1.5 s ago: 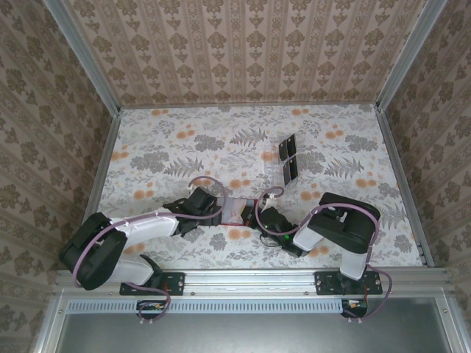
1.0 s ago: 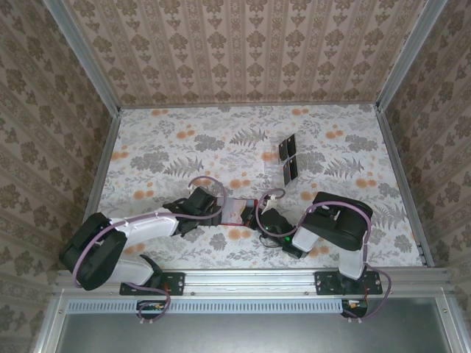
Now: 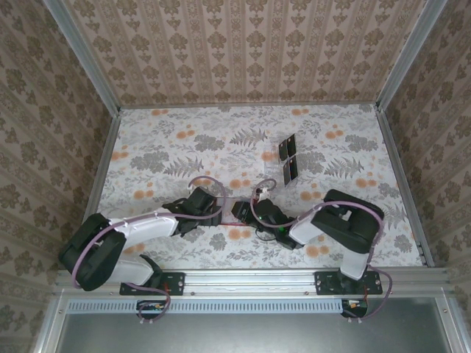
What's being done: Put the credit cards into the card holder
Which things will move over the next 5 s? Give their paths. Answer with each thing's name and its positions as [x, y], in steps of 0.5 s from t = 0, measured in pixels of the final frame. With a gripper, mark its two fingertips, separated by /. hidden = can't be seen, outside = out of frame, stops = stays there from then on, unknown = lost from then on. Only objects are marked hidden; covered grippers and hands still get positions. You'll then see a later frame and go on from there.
red card holder: [235, 212] [234, 212] [234, 211] [233, 211] [231, 212] [230, 212] [230, 212] [229, 212] stops
robot's left gripper: [190, 211]/[215, 213] [184, 207]/[209, 207] [183, 210]/[208, 209] [185, 210]/[209, 210] [185, 210]/[209, 211] [185, 210]/[210, 210] [180, 207]/[205, 205] [178, 212]/[203, 209] [179, 212]/[204, 211] [181, 209]/[206, 207] [190, 208]/[213, 204]
robot's right gripper: [234, 206]/[239, 208] [236, 199]/[244, 201] [240, 208]/[246, 209] [236, 206]/[239, 206] [230, 206]/[233, 206] [226, 206]/[230, 207] [228, 201]/[233, 202] [235, 207]/[235, 207] [226, 212]/[227, 212] stops

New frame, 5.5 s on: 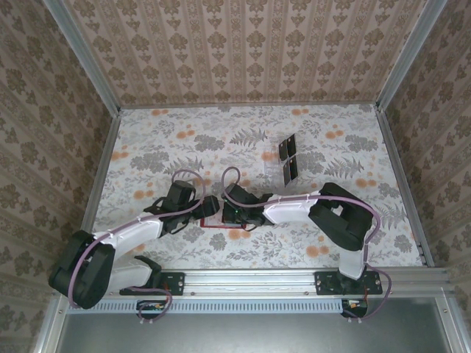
robot's left gripper: [193, 210]/[215, 204] [194, 210]/[215, 204] [193, 209]/[214, 203] [188, 207]/[210, 202] [186, 211]/[209, 206] [190, 210]/[213, 207] [195, 210]/[218, 206] [199, 209]/[221, 206] [209, 201]/[230, 198] [222, 205]/[243, 204] [222, 208]/[243, 207]
robot's right gripper: [226, 215]/[227, 215] [221, 214]/[221, 214] [222, 215]/[224, 215] [232, 204]/[247, 204] [237, 207]/[250, 205] [255, 210]/[256, 210] [250, 211]/[253, 211] [245, 215]/[248, 215] [244, 214]/[247, 214] [250, 206]/[255, 207] [254, 206]/[264, 208]

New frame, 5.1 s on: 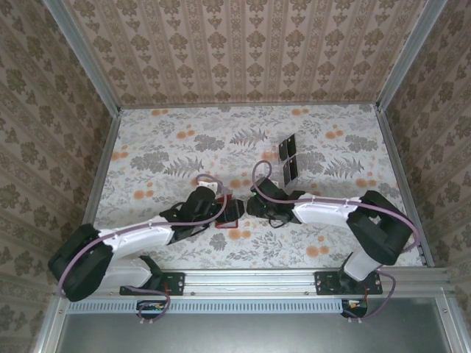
robot's left gripper: [220, 206]/[241, 205] [197, 207]/[220, 204] [191, 220]/[215, 220] [196, 218]/[221, 220] [194, 218]/[219, 220] [194, 219]/[219, 220] [194, 219]/[219, 220] [194, 219]/[219, 220] [194, 218]/[219, 219] [191, 220]/[216, 221] [189, 219]/[214, 219]
robot's right gripper: [251, 207]/[262, 209] [239, 209]/[249, 210] [240, 209]/[243, 209] [245, 210]/[245, 210] [240, 210]/[248, 211] [246, 211]/[246, 211] [243, 208]/[253, 209] [240, 210]/[250, 210] [250, 209]/[261, 209] [240, 204]/[252, 206] [245, 208]/[248, 208]

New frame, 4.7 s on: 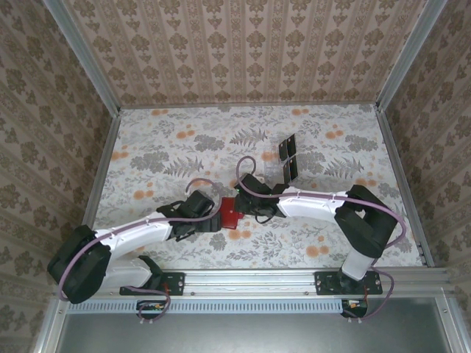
robot's left gripper: [190, 220]/[215, 220] [189, 219]/[214, 219] [190, 214]/[215, 214] [197, 216]/[222, 219] [198, 201]/[222, 202] [204, 199]/[228, 200] [206, 201]/[230, 204] stops
robot's right gripper: [239, 205]/[250, 206] [246, 208]/[248, 208] [249, 208]/[249, 208] [249, 198]/[250, 198] [249, 203]/[249, 203] stops

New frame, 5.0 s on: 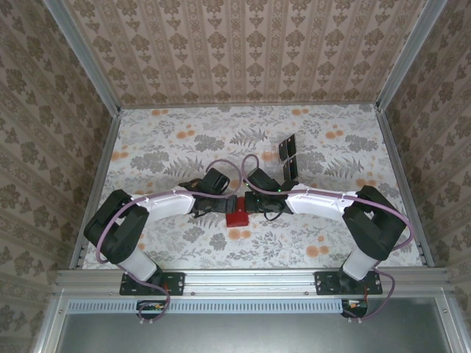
robot's right gripper: [249, 205]/[250, 205] [244, 204]/[244, 204] [239, 206]/[240, 206] [239, 207]/[239, 207] [238, 208]/[239, 208] [239, 208]/[240, 208] [237, 210]/[237, 210] stops

